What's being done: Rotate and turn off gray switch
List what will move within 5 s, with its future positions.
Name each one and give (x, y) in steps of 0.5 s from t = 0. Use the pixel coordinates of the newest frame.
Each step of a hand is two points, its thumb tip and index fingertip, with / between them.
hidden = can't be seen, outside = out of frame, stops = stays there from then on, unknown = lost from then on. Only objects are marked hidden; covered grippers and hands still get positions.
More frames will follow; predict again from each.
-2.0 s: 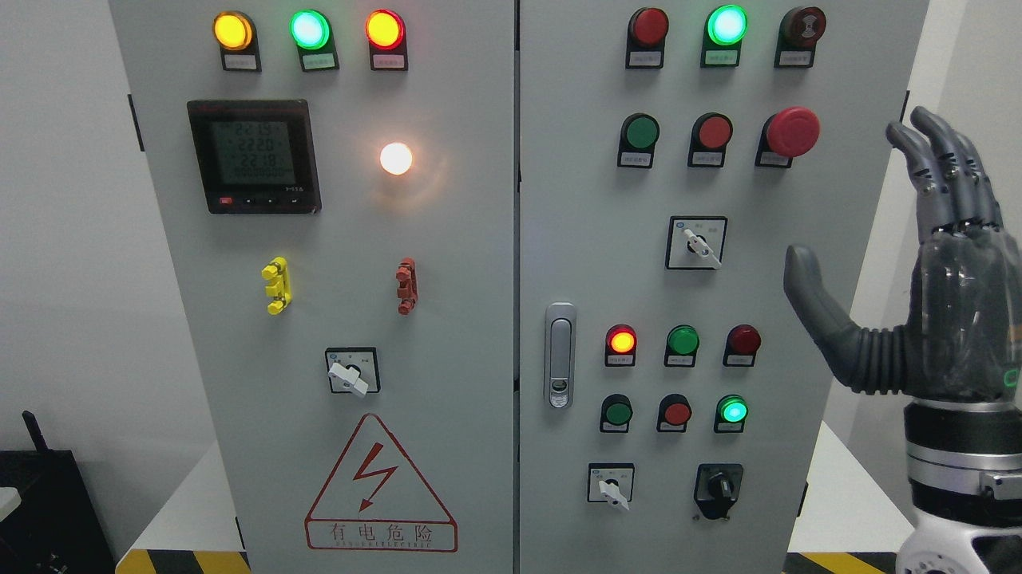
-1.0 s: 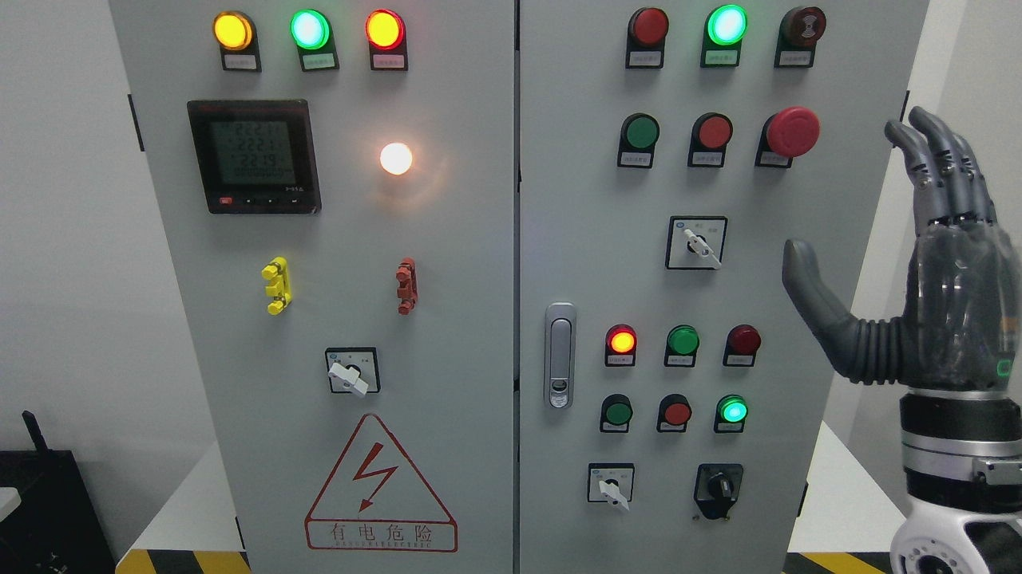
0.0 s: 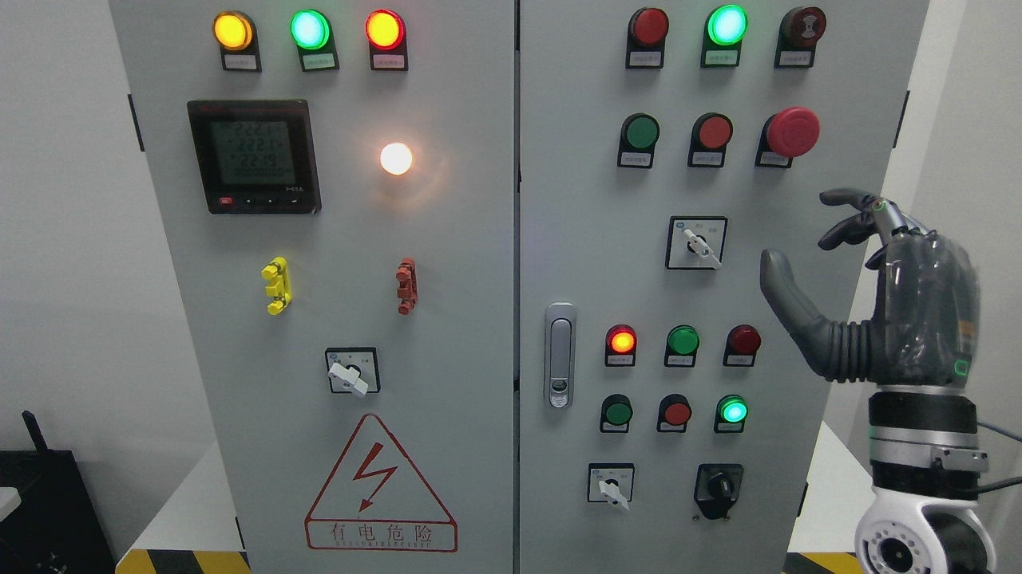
gray five-fingered robot hand: (770, 252)/(822, 198) (751, 252)/(791, 237) (722, 256)/(765, 251) (707, 254)/(752, 249) (700, 258)/(744, 253) (693, 256)/(737, 250) (685, 255)/(730, 251) (680, 253)/(724, 252) (677, 250)/(718, 254) stops

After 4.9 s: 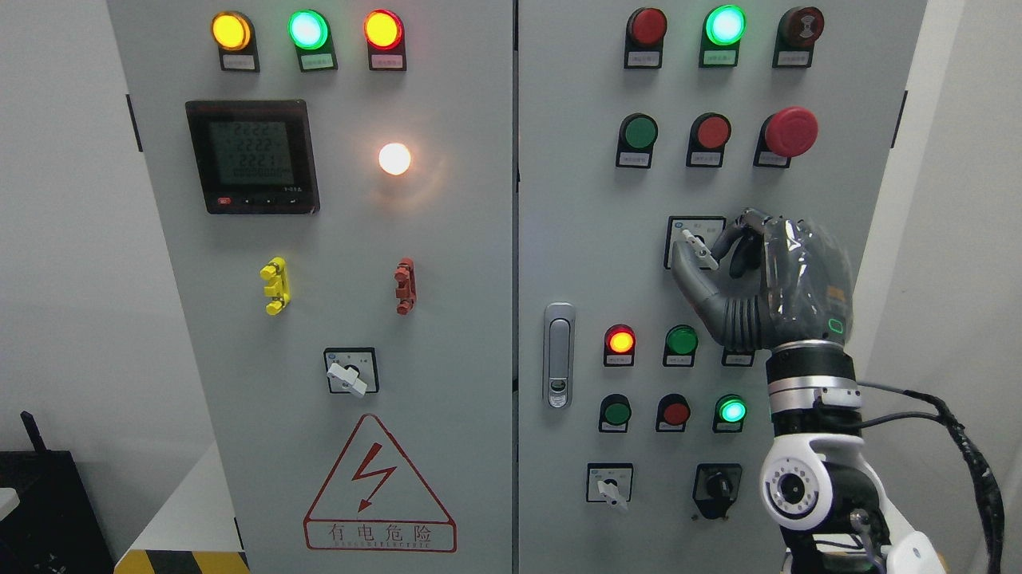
gray five-fingered robot hand: (679, 244)/(714, 255) (679, 242)/(713, 257) (678, 240)/(711, 259) (677, 238)/(709, 263) (676, 237)/(707, 265) (678, 235)/(707, 265) (682, 231)/(709, 263) (694, 226)/(718, 253) (706, 236)/(732, 248) (706, 291)/(737, 246) (710, 329)/(770, 231)

